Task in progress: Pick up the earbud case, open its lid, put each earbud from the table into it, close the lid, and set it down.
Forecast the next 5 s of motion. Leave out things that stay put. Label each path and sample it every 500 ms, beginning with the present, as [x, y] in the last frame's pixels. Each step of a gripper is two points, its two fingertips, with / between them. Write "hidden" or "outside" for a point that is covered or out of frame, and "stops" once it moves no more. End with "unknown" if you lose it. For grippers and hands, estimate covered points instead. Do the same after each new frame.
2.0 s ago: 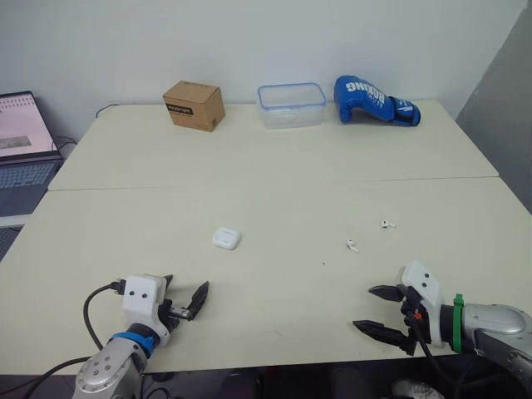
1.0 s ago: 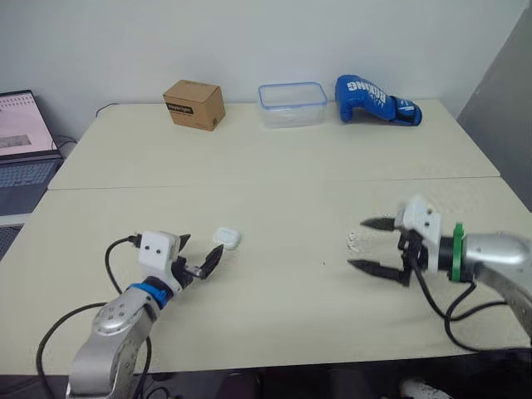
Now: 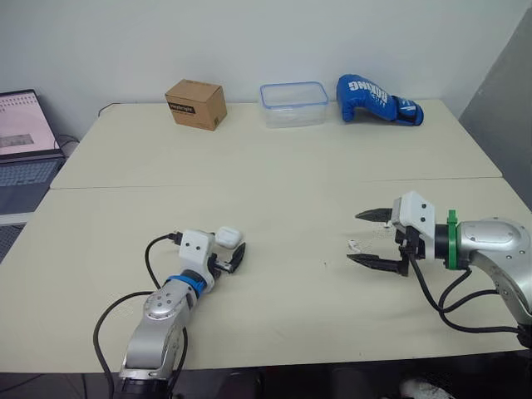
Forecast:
white earbud case: [228, 238] [235, 236] [241, 235] [276, 199] [299, 200] [303, 199] [305, 196] [308, 195] [311, 202] [313, 216] [305, 234]
left gripper: [216, 234]/[245, 242] [225, 230]/[250, 242] [234, 227]/[255, 241] [275, 183]/[286, 214] [302, 181]/[306, 218] [307, 180]/[309, 217] [310, 176]/[311, 215] [312, 175]/[313, 214] [298, 178]/[299, 220] [278, 188]/[281, 227] [283, 209]/[284, 235]
right gripper: [355, 216]/[347, 255] [355, 209]/[347, 247] [356, 202]/[347, 239] [333, 205]/[325, 224] [310, 204]/[305, 210] [301, 203]/[296, 207] [300, 202]/[295, 207] [300, 202]/[296, 207] [305, 207]/[300, 214] [310, 217]/[306, 229] [305, 229]/[303, 246]

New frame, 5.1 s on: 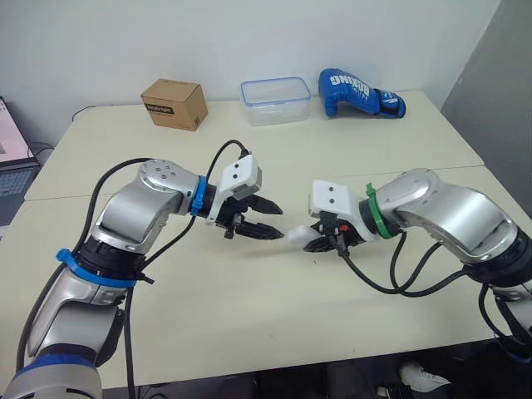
white earbud case: [303, 238] [300, 231] [296, 229] [296, 230] [296, 230] [293, 227] [283, 211] [288, 209] [289, 207] [284, 210] [283, 208]
left gripper: [283, 213]/[284, 236] [290, 220]/[292, 245] [290, 220]/[294, 244] [292, 220]/[296, 241] [291, 222]/[296, 239] [289, 219]/[294, 236] [283, 208]/[285, 222] [288, 208]/[289, 220] [289, 208]/[291, 219] [285, 211]/[288, 222] [285, 210]/[287, 222]
right gripper: [304, 231]/[303, 249] [301, 224]/[300, 242] [298, 223]/[297, 241] [298, 224]/[296, 243] [299, 223]/[297, 246] [301, 214]/[297, 250] [304, 208]/[299, 233] [300, 199]/[292, 222] [296, 194]/[286, 214] [295, 190]/[285, 209] [306, 186]/[295, 205]

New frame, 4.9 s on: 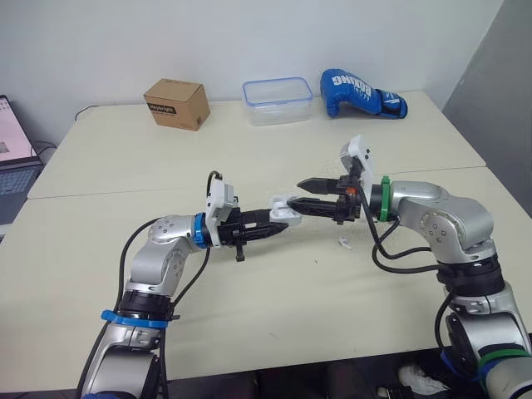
white earbud case: [285, 211] [274, 197] [278, 195] [280, 195] [280, 196] [281, 197] [282, 198] [281, 200] stops
left gripper: [287, 213]/[289, 224] [276, 199]/[278, 210] [279, 198]/[282, 209] [281, 198]/[283, 209] [281, 199]/[284, 210] [282, 200]/[285, 211] [283, 201]/[286, 212] [282, 203]/[285, 215] stops
right gripper: [297, 185]/[286, 203] [343, 193]/[332, 213] [347, 226]/[330, 246] [348, 228]/[334, 245] [347, 232]/[334, 248] [345, 236]/[337, 247] [348, 238]/[343, 245] [369, 246]/[366, 252] [383, 257]/[384, 266] [382, 252]/[390, 270] [382, 253]/[391, 272]

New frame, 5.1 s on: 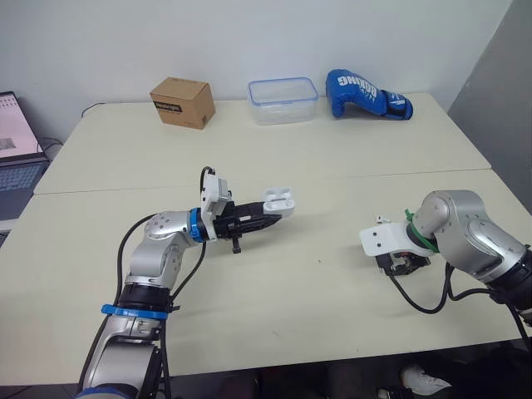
white earbud case: [278, 203] [278, 203] [282, 197] [285, 191] [291, 183] [296, 178] [297, 177] [297, 175] [293, 175] [286, 177] [284, 185]
white earbud: hidden hidden [364, 237] [313, 192] [303, 164] [298, 160] [292, 166] [290, 169] [286, 172] [280, 176] [277, 185]
left gripper: [280, 205]/[283, 216] [280, 205]/[283, 216] [283, 199]/[286, 210] [287, 193]/[289, 204] [293, 185]/[296, 196] [298, 180]/[300, 191] [298, 178]/[301, 190] [298, 177]/[300, 189] [294, 177]/[297, 189] [288, 179]/[291, 191] [286, 188]/[289, 199]
right gripper: [382, 254]/[391, 273] [380, 259]/[380, 266] [366, 236]/[363, 242] [311, 191]/[306, 197] [304, 163]/[296, 167] [299, 159]/[291, 163] [293, 165]/[286, 169] [298, 165]/[275, 172] [317, 167]/[286, 181] [349, 178]/[335, 201] [368, 192]/[364, 215]

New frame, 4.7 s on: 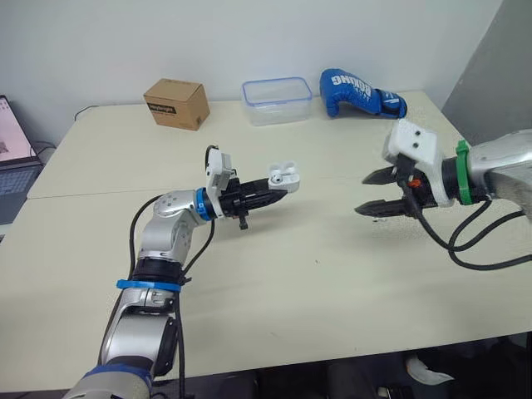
white earbud case: [283, 178] [285, 189] [286, 196] stops
white earbud: [277, 178] [277, 190] [279, 196] stops
white earbud: [377, 219] [377, 219] [377, 219] [377, 219] [377, 219] [379, 219] [382, 220] [380, 229] [373, 252] [372, 257] [372, 258]
left gripper: [285, 180]/[288, 192] [286, 193]/[289, 204] [287, 199]/[290, 211] stops
right gripper: [362, 182]/[354, 209] [372, 199]/[371, 219] [374, 208]/[380, 226] [372, 210]/[379, 229] [373, 211]/[377, 227] [376, 213]/[379, 225] [380, 215]/[383, 224] [380, 225]/[382, 233] [374, 248]/[376, 256] [370, 249]/[380, 268] [369, 249]/[378, 270]

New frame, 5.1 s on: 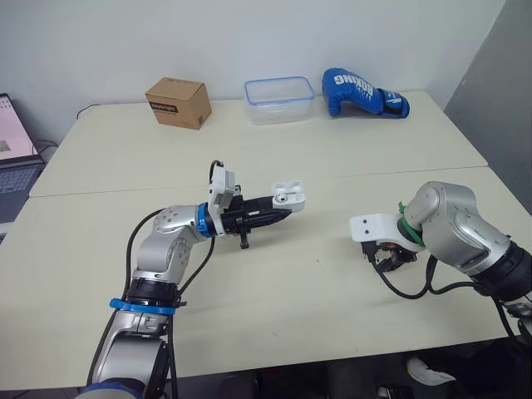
white earbud: [372, 258] hidden hidden hidden [328, 196] [312, 180] [305, 177] [302, 182] [300, 186] [299, 186] [297, 190]
right gripper: [368, 249]/[377, 270] [368, 252]/[373, 265] [369, 251]/[370, 259] [355, 228]/[353, 234] [327, 194]/[321, 199] [313, 177]/[304, 182] [305, 173]/[297, 180] [304, 177]/[295, 185] [311, 172]/[284, 197] [317, 140]/[301, 157] [302, 160]/[296, 167]

